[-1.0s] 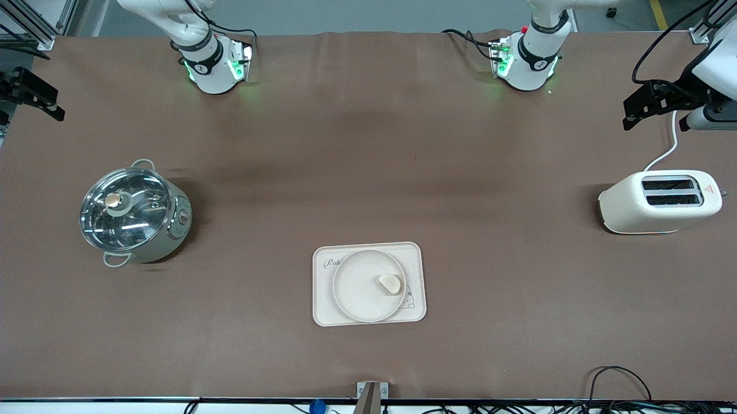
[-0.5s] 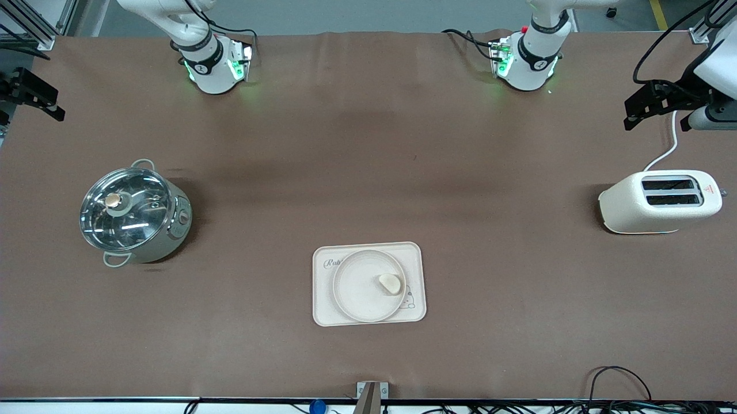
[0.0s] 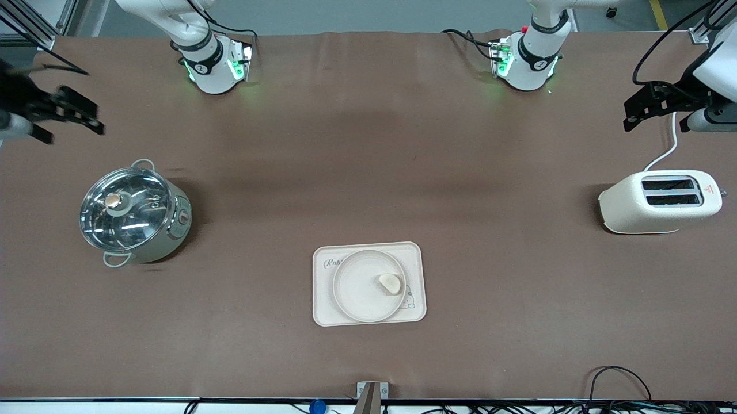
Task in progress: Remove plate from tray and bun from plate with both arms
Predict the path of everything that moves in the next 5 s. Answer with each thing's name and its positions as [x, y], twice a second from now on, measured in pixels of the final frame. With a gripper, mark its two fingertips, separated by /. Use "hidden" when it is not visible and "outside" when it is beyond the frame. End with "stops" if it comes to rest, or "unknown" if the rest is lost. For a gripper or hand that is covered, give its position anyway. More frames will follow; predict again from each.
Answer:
round cream plate: [370, 285] [370, 285] [370, 285] [370, 285] [370, 285] [370, 285] [372, 285] [376, 272] [376, 221] [373, 203] [376, 201]
small white bun: [389, 283] [389, 283] [389, 283] [389, 283] [389, 283] [389, 283] [392, 281] [396, 269] [395, 218] [391, 198] [394, 198]
robot's left gripper: [627, 128]/[679, 128] [625, 130]/[677, 132] [625, 130]/[677, 132] [626, 131]/[678, 133] [628, 131]/[680, 133] [634, 131]/[687, 132] [634, 131]/[687, 132] [634, 131]/[687, 132] [628, 142]/[680, 143] [569, 181]/[612, 178] [494, 224]/[528, 212]
robot's right gripper: [51, 138]/[99, 130] [196, 211]/[235, 209] [263, 248]/[294, 254] [314, 260]/[343, 266] [325, 268]/[349, 274] [330, 276]/[343, 278] [338, 283]/[340, 283] [340, 270]/[342, 270] [344, 218]/[345, 218] [341, 202]/[342, 202] [342, 199]/[355, 199]

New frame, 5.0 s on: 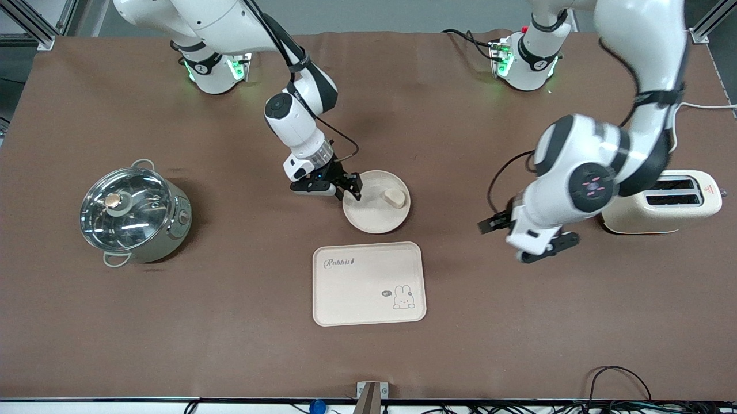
small white bun: [395, 198] hidden hidden hidden hidden hidden hidden hidden hidden [524, 251] [524, 251]
robot's left gripper: [487, 227]/[520, 214] [421, 234]/[445, 214] [380, 215]/[398, 193] [384, 208]/[398, 188] [390, 201]/[397, 191] [408, 213]/[410, 209] [493, 249]/[496, 245] [516, 258]/[522, 248] [514, 275]/[529, 248] [536, 274]/[565, 252] [565, 228]/[611, 218]
robot's right gripper: [342, 199]/[358, 199] [315, 195]/[346, 200] [205, 208]/[245, 214] [106, 184]/[154, 186] [53, 166]/[102, 166] [35, 158]/[84, 155] [18, 156]/[67, 152] stops

